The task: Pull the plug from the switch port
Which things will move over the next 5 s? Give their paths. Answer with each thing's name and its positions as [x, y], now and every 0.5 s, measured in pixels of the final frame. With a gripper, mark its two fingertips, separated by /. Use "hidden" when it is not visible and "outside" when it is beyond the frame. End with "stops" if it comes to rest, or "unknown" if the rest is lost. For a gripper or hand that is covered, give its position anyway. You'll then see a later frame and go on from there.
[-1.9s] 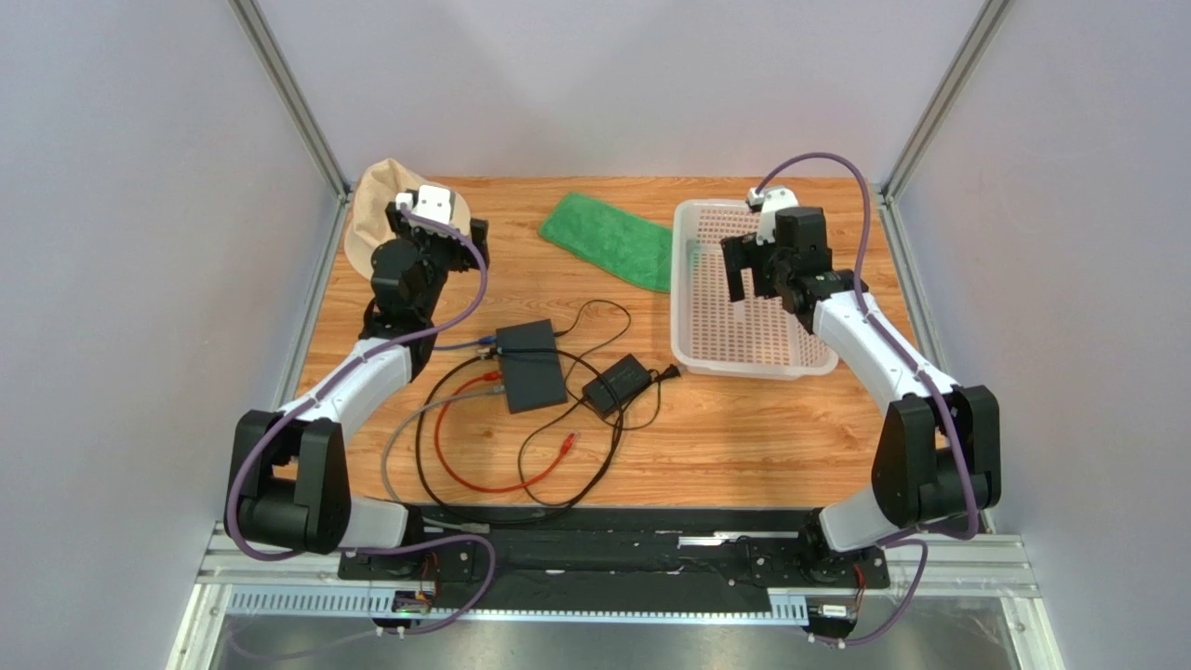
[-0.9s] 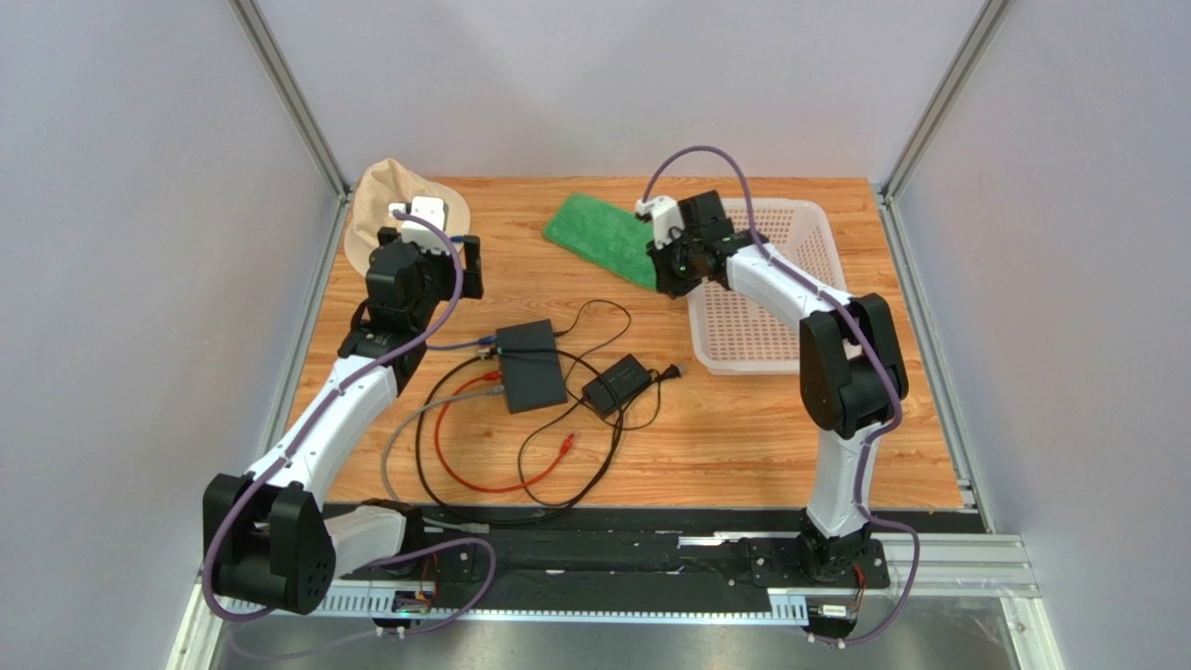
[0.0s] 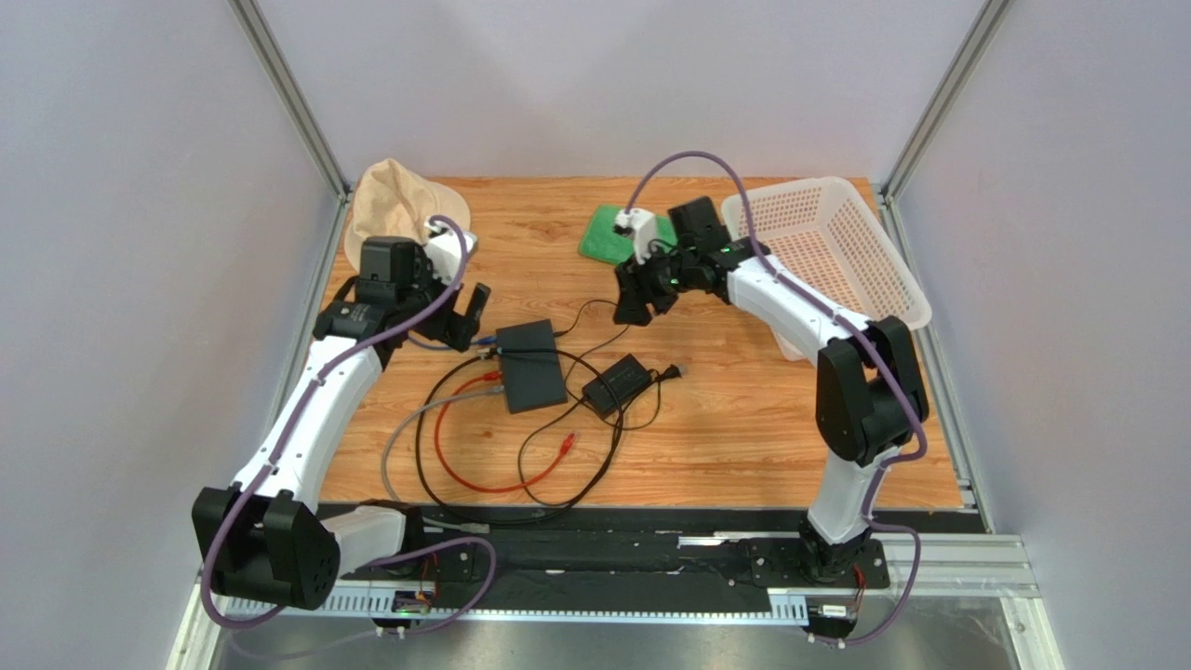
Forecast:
black ethernet cable: [515, 424] [515, 424] [515, 424] [556, 409] [553, 423] stops
robot's left gripper: [430, 304]/[474, 326] [392, 306]/[443, 310] [395, 314]/[445, 318] [425, 319]/[467, 317] [455, 338]/[488, 328] [488, 318]/[488, 318] [481, 321]/[481, 321] [506, 324]/[506, 324] [519, 320]/[519, 320] [498, 310]/[498, 310] [499, 322]/[499, 322]
robot's right gripper: [613, 320]/[627, 304] [552, 375]/[561, 354] [564, 363]/[564, 363] [671, 299]/[671, 299] [631, 299]/[650, 284] [593, 346]/[595, 344] [568, 370]/[569, 369] [568, 379]/[569, 378] stops

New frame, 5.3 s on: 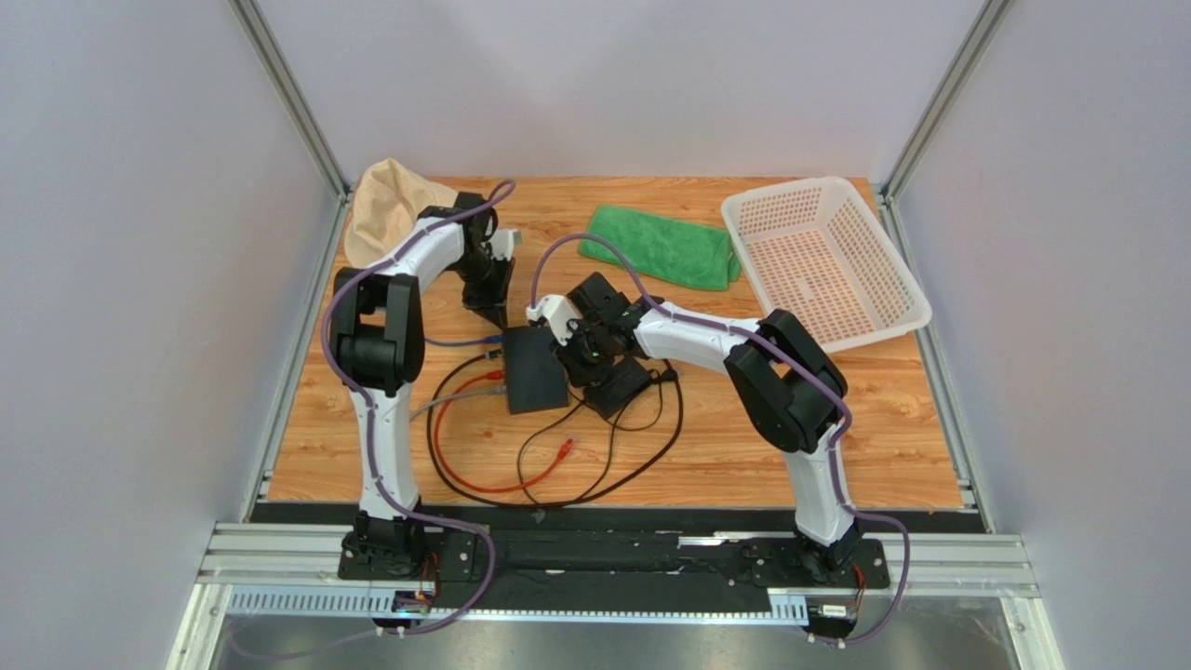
robot's left gripper: [506, 327]/[506, 327] [515, 320]/[515, 320] [474, 292]/[499, 289] [511, 333]/[511, 333] [521, 359]/[521, 359] stops
robot's right gripper: [573, 384]/[575, 382] [578, 380]/[581, 376] [601, 300]/[611, 274] [587, 330]/[587, 305] [584, 333]/[584, 311] [572, 349]/[570, 329] [574, 349]/[573, 336] [567, 350]/[566, 341] [568, 345]/[568, 345] stops

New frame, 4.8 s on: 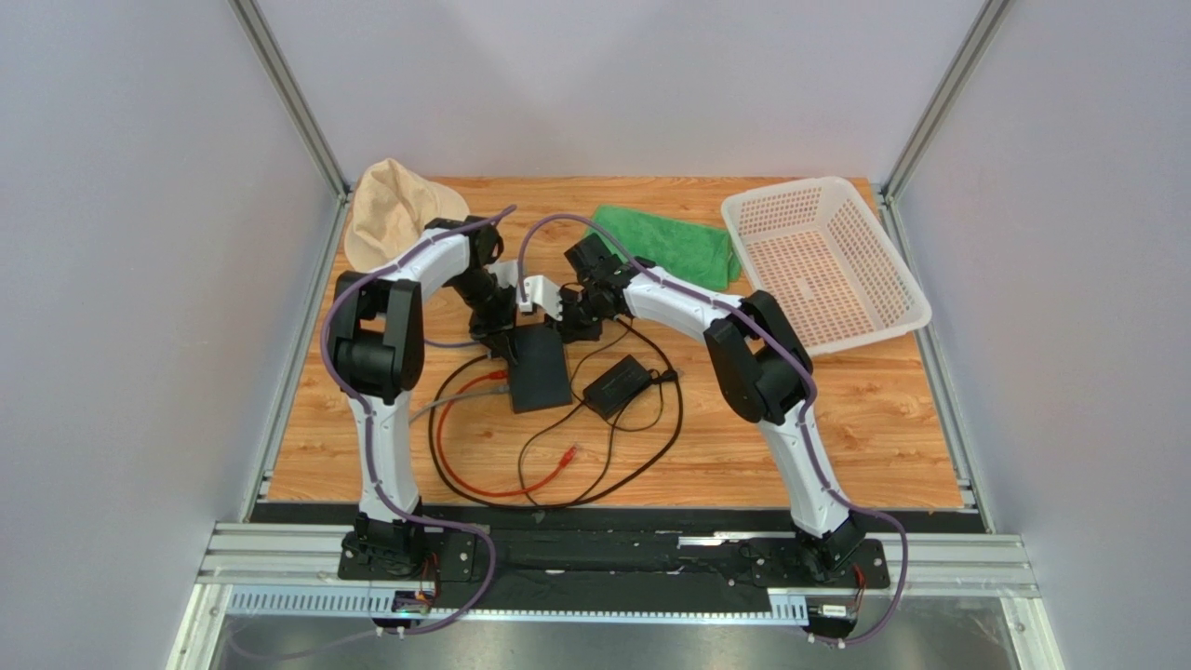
blue ethernet cable: [430, 300] [435, 294] [435, 294] [435, 294] [442, 291] [456, 283] [457, 282] [463, 279] [481, 276] [482, 272] [471, 264]
red ethernet cable: [491, 443] [491, 441] [491, 441] [491, 441] [491, 441] [491, 439] [491, 439] [489, 437] [488, 434] [481, 425] [467, 415]
grey ethernet cable: [430, 456] [430, 456] [430, 456] [430, 456] [430, 455] [430, 454] [430, 454] [428, 452] [426, 449] [423, 445] [411, 441]
robot's left gripper: [517, 362]/[517, 362] [517, 364]/[517, 364] [524, 358]/[526, 358] [541, 380]/[541, 380] [544, 387]/[544, 387] [545, 389]/[545, 389] [546, 386]/[546, 386] [546, 387]/[546, 387] [548, 389]/[548, 389] [537, 353]/[548, 348] [547, 363]/[547, 363]
robot's right gripper: [569, 337]/[569, 337] [577, 343]/[577, 343] [578, 343]/[578, 343] [578, 343]/[578, 343] [582, 348]/[582, 348] [586, 354]/[586, 354] [589, 358]/[589, 358] [594, 358]/[594, 358] [601, 367]/[601, 367] [590, 360]/[590, 360] [570, 352]/[570, 352]

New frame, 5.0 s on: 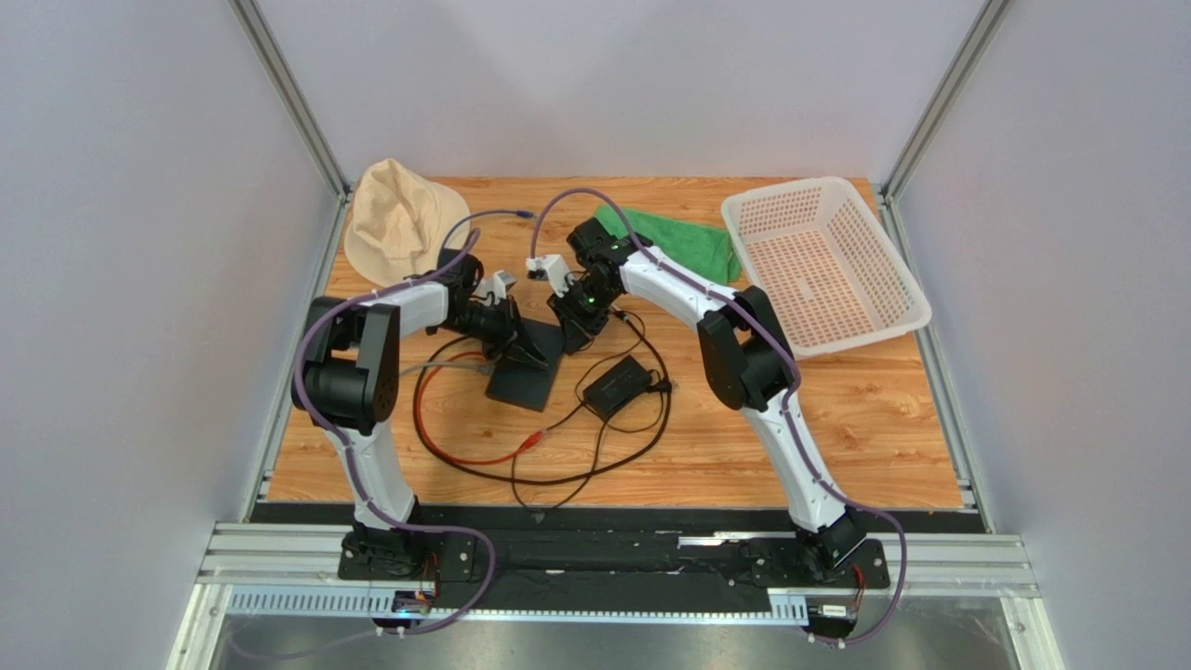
black network switch: [527, 363] [527, 363] [527, 363] [527, 363] [527, 363] [527, 363] [527, 363] [527, 363] [527, 363] [527, 363] [551, 360]
black power adapter with cord: [616, 387] [616, 387] [616, 387] [616, 387] [616, 387] [616, 387] [616, 387] [616, 387] [631, 372] stops
robot's left gripper: [546, 363]/[546, 363] [544, 364]/[544, 364] [546, 364]/[546, 364] [547, 363]/[547, 363] [547, 363]/[547, 363] [543, 353]/[543, 353] [509, 325]/[515, 324] [478, 328]/[504, 324] [470, 342]/[492, 340] [479, 386]/[498, 384] [519, 388]/[537, 389]
robot's right gripper: [570, 351]/[571, 351] [571, 353]/[571, 353] [574, 350]/[574, 350] [574, 351]/[574, 351] [584, 350]/[584, 350] [647, 326]/[647, 326] [658, 293]/[683, 274] [600, 403]/[611, 381] [609, 378]/[620, 364] [640, 365]/[655, 348] [638, 362]/[655, 344]

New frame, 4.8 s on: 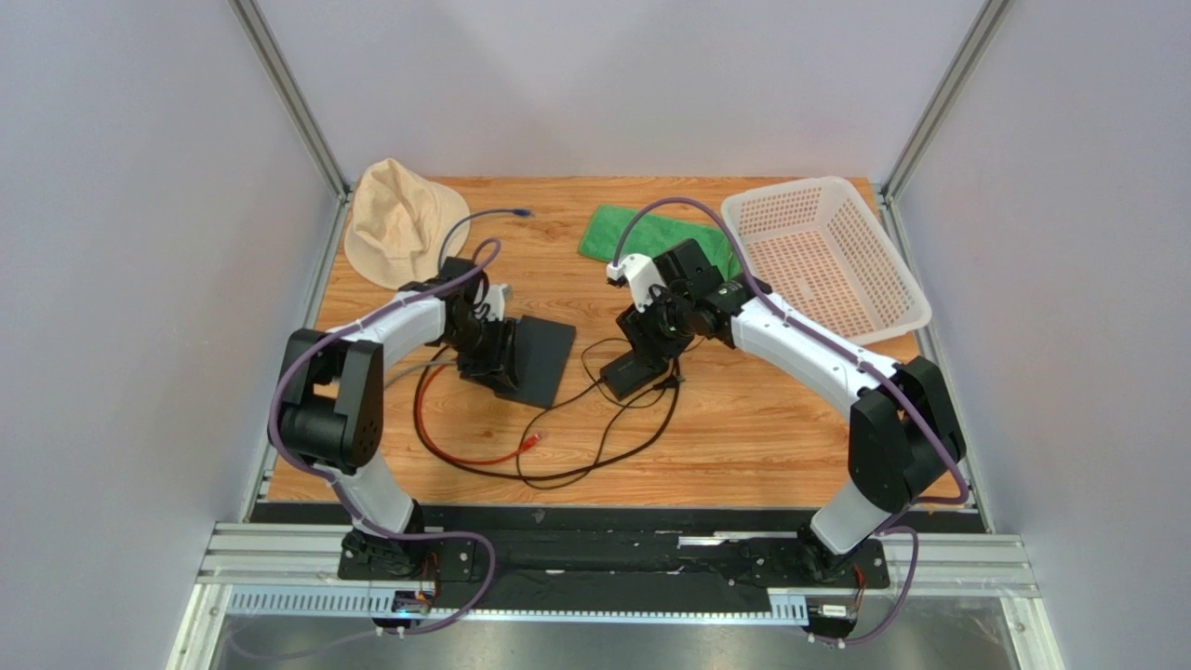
black network switch: [536, 361] [576, 358] stops
black ethernet cable: [547, 398] [578, 411] stops
red ethernet cable: [469, 417] [510, 429] stops
grey ethernet cable: [413, 439] [438, 435] stops
robot's left gripper: [500, 387]/[518, 386] [553, 386]/[570, 389] [525, 295]/[545, 295] [505, 260]/[520, 260] [501, 270]/[524, 270] [504, 278]/[529, 276] [520, 293]/[536, 289] [535, 305]/[547, 301] [538, 309]/[549, 305] [541, 314]/[552, 310] [545, 320]/[556, 316]
robot's right gripper: [638, 362]/[654, 344] [647, 356]/[664, 339] [625, 316]/[640, 302] [605, 300]/[605, 300] [591, 332]/[591, 332] [591, 337]/[591, 337] [588, 346]/[588, 346] [585, 347]/[602, 336] [609, 346]/[629, 338] [598, 352]/[614, 347] [603, 351]/[614, 347]

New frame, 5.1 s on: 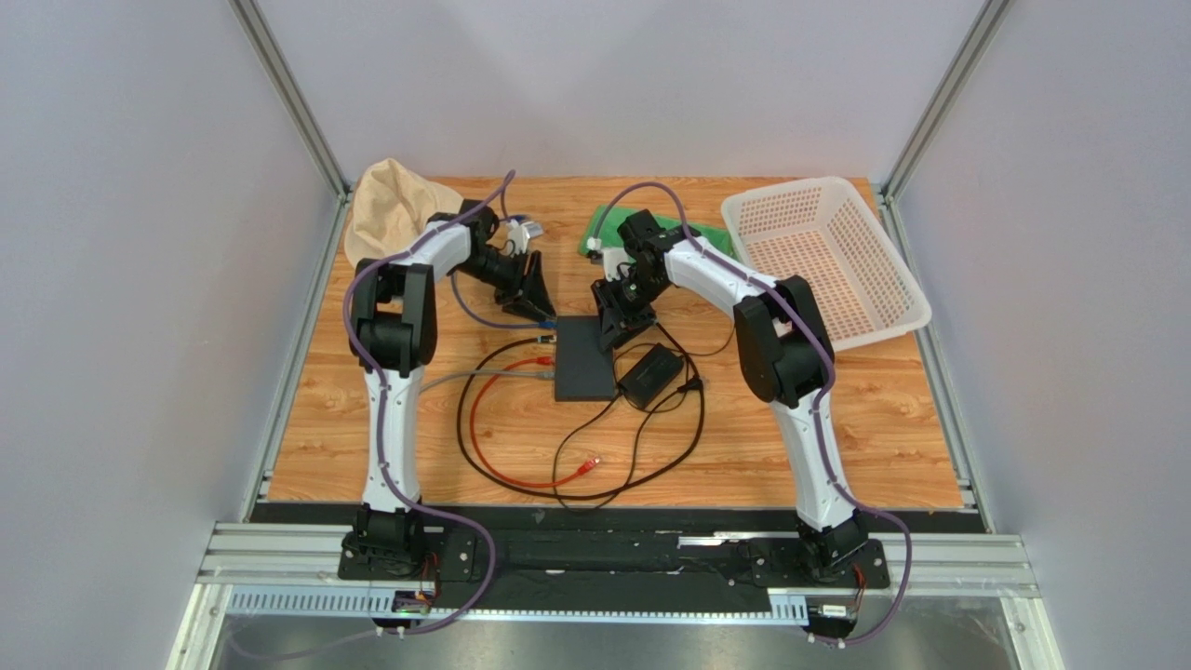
blue ethernet cable: [484, 277] [484, 277] [484, 277] [484, 277] [484, 278] [484, 279] [484, 280] [484, 283] [484, 291] [482, 304] [482, 306]
red ethernet cable: [519, 432] [519, 432] [519, 432] [519, 432] [519, 432] [519, 432] [520, 433] [523, 438] [531, 445] [538, 454] [539, 456]
robot's left gripper: [546, 320]/[556, 316] [545, 322]/[554, 320] [549, 323]/[557, 322] [551, 324]/[557, 323] [558, 321]/[558, 321] [551, 322]/[559, 321] [554, 325]/[559, 324] [557, 329]/[559, 329] [560, 336]/[562, 335] [559, 344]/[560, 344] [558, 347]/[559, 347]

